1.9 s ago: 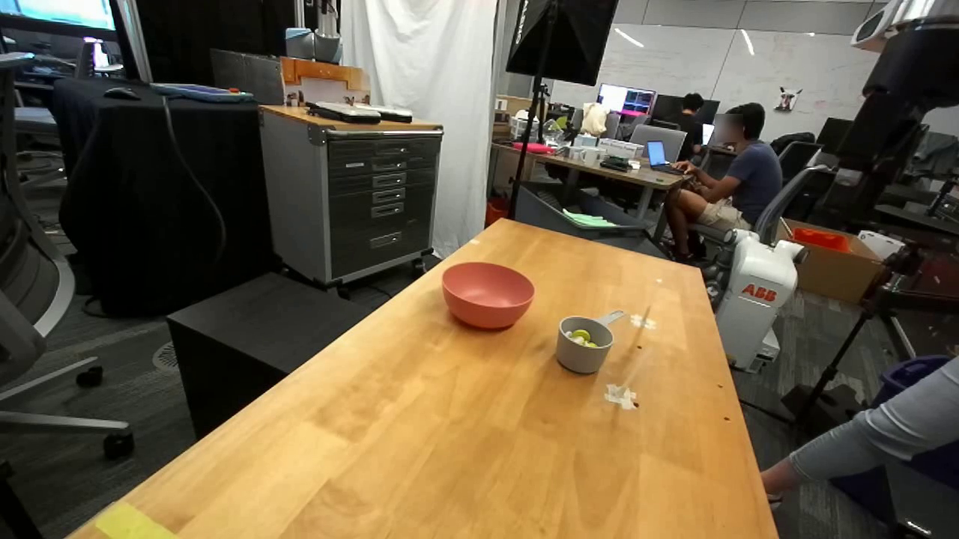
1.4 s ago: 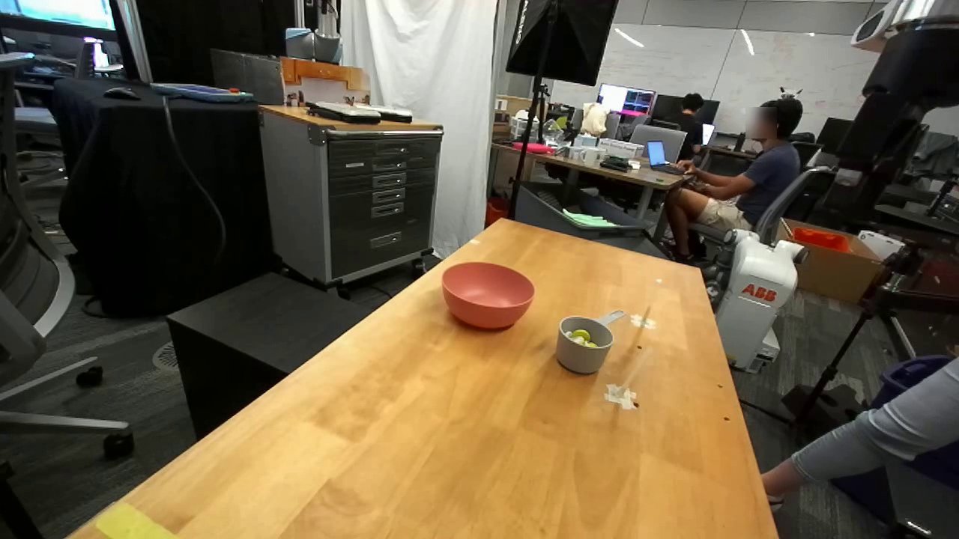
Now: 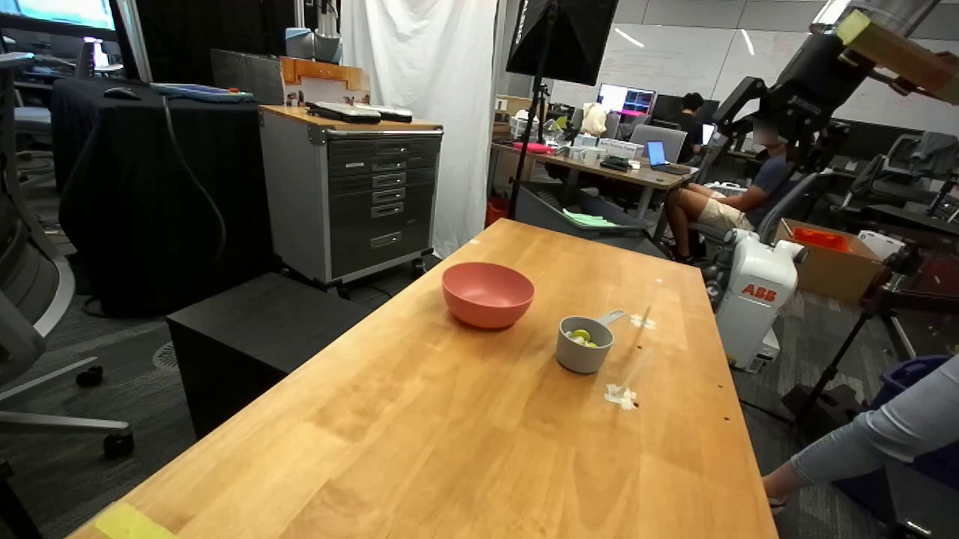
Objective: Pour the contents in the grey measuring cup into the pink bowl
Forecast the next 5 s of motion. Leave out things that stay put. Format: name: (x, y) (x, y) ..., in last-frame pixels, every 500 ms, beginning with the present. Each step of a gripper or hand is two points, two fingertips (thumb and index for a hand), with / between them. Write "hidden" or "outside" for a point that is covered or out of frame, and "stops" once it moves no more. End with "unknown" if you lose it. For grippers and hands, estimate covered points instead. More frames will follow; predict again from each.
white VR controller: hidden hidden hidden (949, 117) (945, 129) (938, 151) (931, 174) (929, 183) stops
human hand on the right: outside outside outside (954, 120)/(929, 114) (951, 131)/(923, 126) (945, 151)/(912, 149) (940, 171)/(901, 172) (935, 182)/(895, 183) (932, 190)/(892, 190) stops
gripper: (767, 193)/(712, 168) (753, 193)/(698, 169) (757, 205)/(699, 180) (739, 246)/(679, 217) (703, 258)/(650, 229) (667, 275)/(619, 249) (646, 295)/(598, 271) (651, 319)/(602, 297) (650, 325)/(603, 303) (649, 333)/(602, 312) (629, 329)/(609, 319)

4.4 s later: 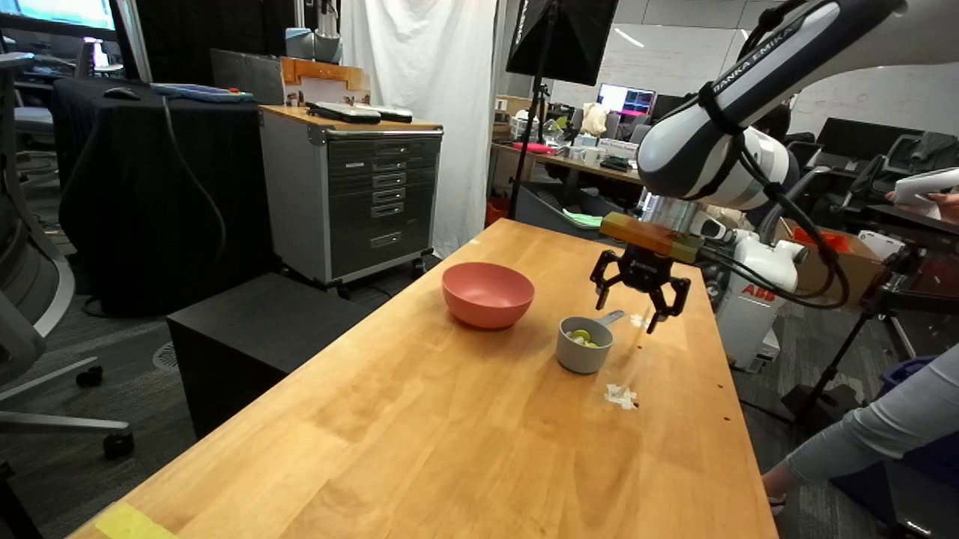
grey measuring cup: (586, 343) (586, 343) (589, 344) (588, 341) (588, 328) (593, 301) (607, 271) (611, 245) (581, 236) (553, 232) (528, 248)
yellow and white pieces: (581, 340) (582, 340) (589, 343) (588, 340) (588, 328) (593, 302) (607, 272) (611, 247) (581, 238) (553, 234) (528, 249)
white VR controller: (929, 192) (925, 188) (925, 186) (925, 170) (931, 153) (936, 141) (922, 143) (907, 143) (889, 141) (870, 142) (850, 155)
human hand on the right: (929, 196)/(890, 196) (927, 191)/(889, 191) (925, 189)/(889, 189) (929, 170)/(892, 176) (938, 154)/(902, 162) (943, 146)/(911, 151) (931, 146)/(898, 149) (917, 145)/(883, 148) (895, 143)/(865, 149) (873, 144)/(846, 152) (854, 158)/(827, 165)
gripper: (650, 332)/(602, 311) (633, 331)/(607, 319) (622, 324)/(611, 319) (622, 324)/(611, 319) (619, 309)/(608, 304) (625, 288)/(615, 282) (642, 261)/(632, 255) (656, 237)/(648, 232) (631, 224)/(624, 218) (595, 231)/(588, 225) (566, 232)/(560, 226)

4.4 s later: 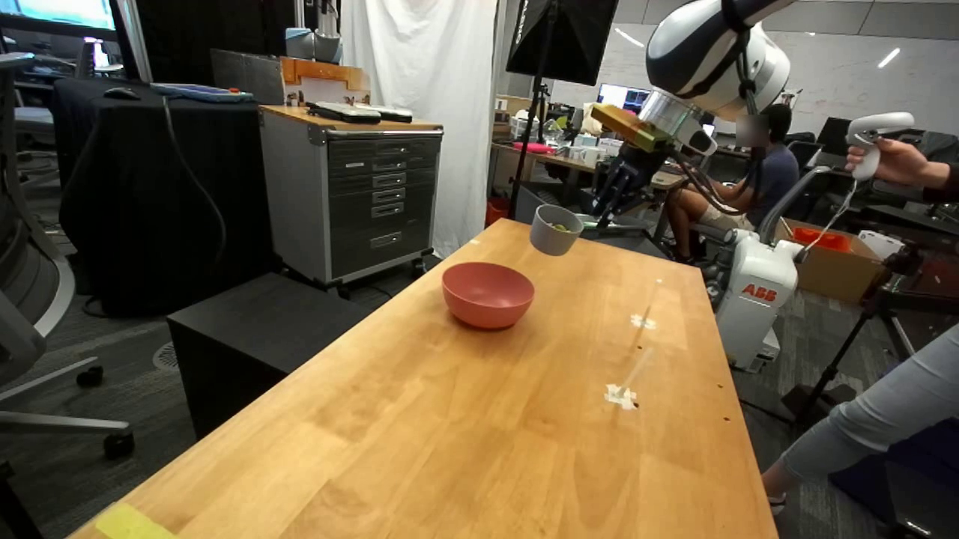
grey measuring cup: (557, 229) (533, 245) (509, 261) (491, 267) (486, 255) (481, 245) (483, 239) (489, 234) stops
yellow and white pieces: (557, 231) (533, 246) (508, 262) (489, 269) (482, 258) (477, 249) (478, 245) (483, 239) stops
white VR controller: (874, 139) (854, 152) (834, 165) (834, 174) (875, 175) (908, 173) (917, 161) (920, 165) (918, 179) (921, 182) (923, 186)
human hand on the right: (877, 141)/(850, 150) (857, 155)/(830, 162) (838, 170)/(811, 174) (837, 180)/(809, 183) (872, 182)/(841, 183) (901, 180)/(868, 180) (912, 168)/(879, 168) (916, 170)/(881, 170) (916, 180)/(877, 181) (922, 182)/(880, 182) (925, 181)/(881, 183)
gripper: (602, 229)/(595, 223) (571, 232)/(565, 226) (550, 248)/(544, 242) (529, 263)/(524, 256) (515, 239)/(511, 231) (523, 244)/(518, 236) (527, 241)/(522, 232) (524, 224)/(521, 214) (540, 226)/(536, 216) (534, 227)/(530, 217) (532, 226)/(528, 217)

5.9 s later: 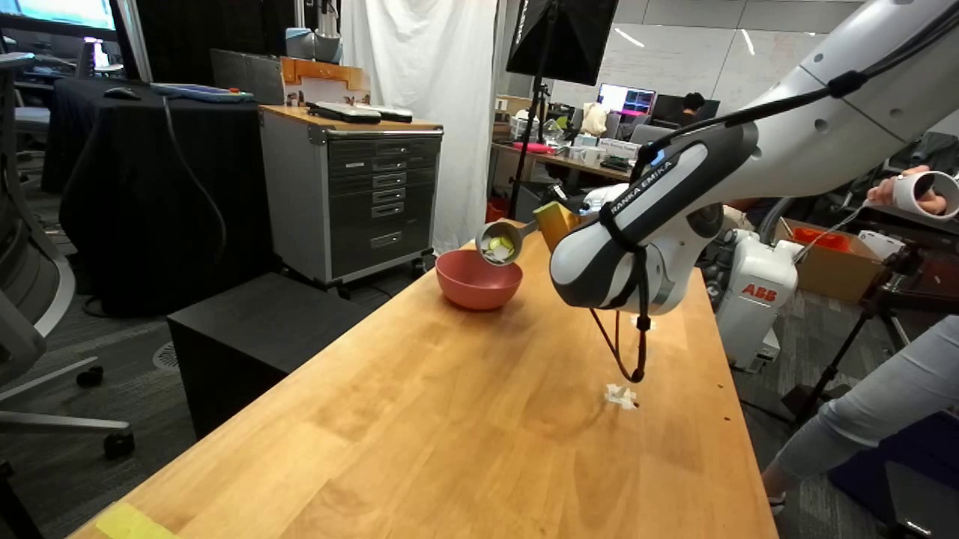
grey measuring cup: (502, 241) (498, 236) (492, 232) (482, 230) (480, 228) (481, 227) (481, 224) (483, 218) (485, 213) (484, 206) (483, 199)
yellow and white pieces: (498, 247) (493, 242) (488, 238) (478, 238) (480, 240) (481, 243) (479, 243) (480, 240) (481, 252) (480, 265) (478, 279)
white VR controller: (922, 195) (909, 198) (899, 202) (899, 215) (896, 229) (889, 238) (883, 245) (878, 250) (878, 252) hidden hidden
human hand on the right: (917, 171)/(878, 187) (907, 174)/(867, 190) (898, 178)/(857, 194) (901, 186)/(857, 200) (901, 196)/(858, 207) (899, 205)/(858, 214) (895, 214)/(855, 220) (890, 237)/(854, 227) (890, 246)/(857, 234) outside outside
gripper: (540, 227)/(536, 218) (543, 219)/(539, 210) (532, 218)/(528, 209) (521, 216)/(518, 207) (522, 215)/(519, 206) (522, 214)/(519, 205) (522, 210)/(519, 201) (523, 204)/(521, 196) (525, 200)/(522, 192) (526, 195)/(523, 187) (523, 191)/(520, 184)

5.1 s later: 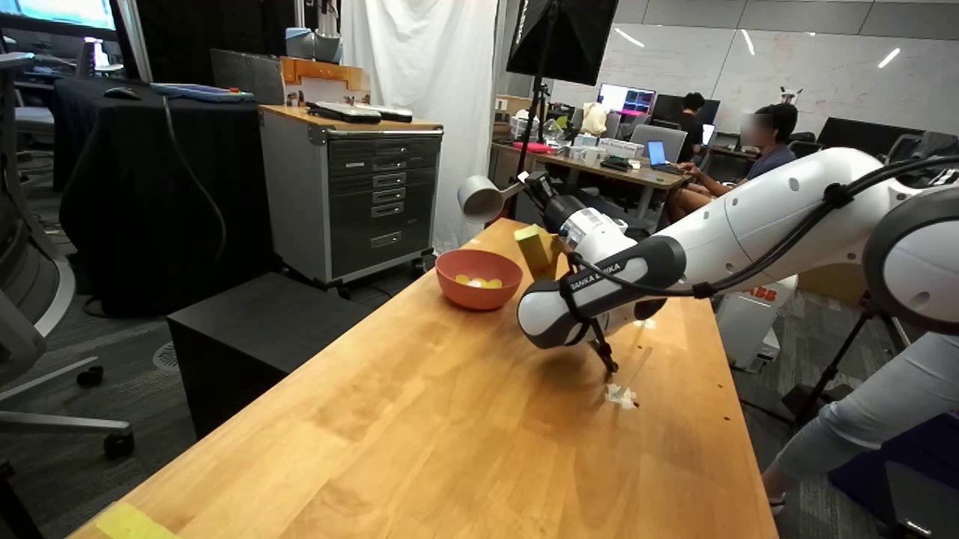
grey measuring cup: (482, 198) (488, 198) (494, 198) (510, 191) (525, 200) (544, 227) (569, 258) (603, 312) (605, 350) (602, 349) (598, 347)
white VR controller: hidden hidden (920, 151) (918, 146) (919, 140) (926, 140) (935, 147) (923, 176) (917, 187) (931, 161) (944, 135)
human hand on the right: outside outside outside (919, 141)/(884, 145) (925, 139)/(889, 146) (937, 143)/(901, 151) (947, 154)/(914, 160) (933, 183)/(894, 199) (926, 195)/(892, 199) (939, 170)/(907, 173) (952, 145)/(923, 147)
gripper: (523, 185)/(521, 177) (524, 186)/(522, 178) (531, 191)/(529, 183) (552, 182)/(550, 172) (561, 200)/(560, 191) (586, 234)/(583, 226) (609, 255)/(601, 248) (632, 297)/(621, 293) (629, 324)/(617, 321) (623, 322)/(602, 316) (634, 311)/(588, 295)

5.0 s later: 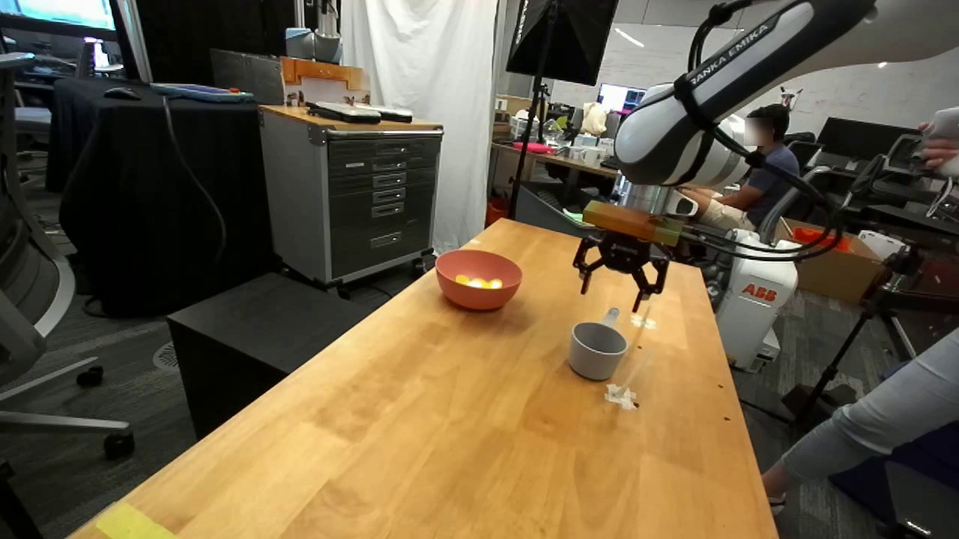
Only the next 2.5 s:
gripper: (634, 311)/(588, 295) (643, 269)/(593, 250) (670, 246)/(616, 224) (683, 244)/(628, 220) (687, 229)/(632, 202) (688, 230)/(633, 203)

